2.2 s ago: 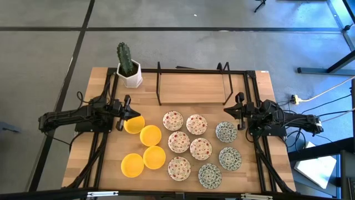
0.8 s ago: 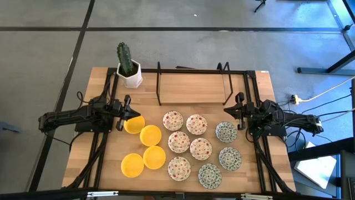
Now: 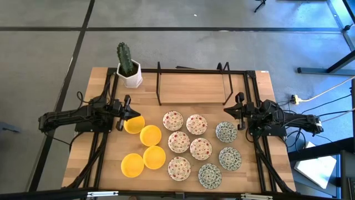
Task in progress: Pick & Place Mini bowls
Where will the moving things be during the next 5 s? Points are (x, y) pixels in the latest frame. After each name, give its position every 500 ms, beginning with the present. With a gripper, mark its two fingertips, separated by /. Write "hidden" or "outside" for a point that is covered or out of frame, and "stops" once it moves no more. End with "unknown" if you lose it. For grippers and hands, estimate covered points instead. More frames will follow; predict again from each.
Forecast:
robot's left gripper: (141, 115)/(141, 115) (141, 115)/(141, 115) (141, 115)/(141, 115) (141, 115)/(141, 115) (139, 111)/(139, 111) (139, 107)/(139, 107) (134, 100)/(134, 100) (135, 92)/(135, 92) (152, 101)/(152, 101) (154, 100)/(154, 101) (155, 103)/(155, 103)
robot's right gripper: (223, 111)/(223, 110) (223, 111)/(223, 110) (223, 111)/(223, 110) (223, 111)/(223, 110) (223, 111)/(223, 110) (223, 111)/(223, 110) (223, 111)/(223, 110) (223, 111)/(223, 110) (230, 107)/(230, 106) (229, 101)/(229, 100) (227, 100)/(227, 100)

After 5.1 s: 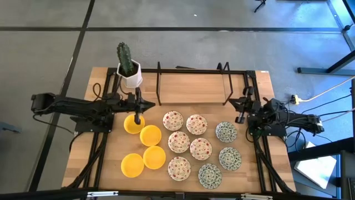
robot's left gripper: (156, 104)/(156, 104) (154, 104)/(154, 104) (152, 107)/(152, 107) (155, 107)/(155, 107) (156, 106)/(156, 106) (156, 106)/(156, 106) (157, 108)/(157, 108) (157, 107)/(157, 107) (157, 105)/(157, 105) (164, 108)/(164, 108) (170, 111)/(170, 111)
robot's right gripper: (226, 101)/(226, 100) (225, 103)/(225, 102) (225, 103)/(225, 102) (224, 104)/(224, 103) (223, 105)/(223, 104) (223, 105)/(223, 104) (222, 107)/(222, 106) stops

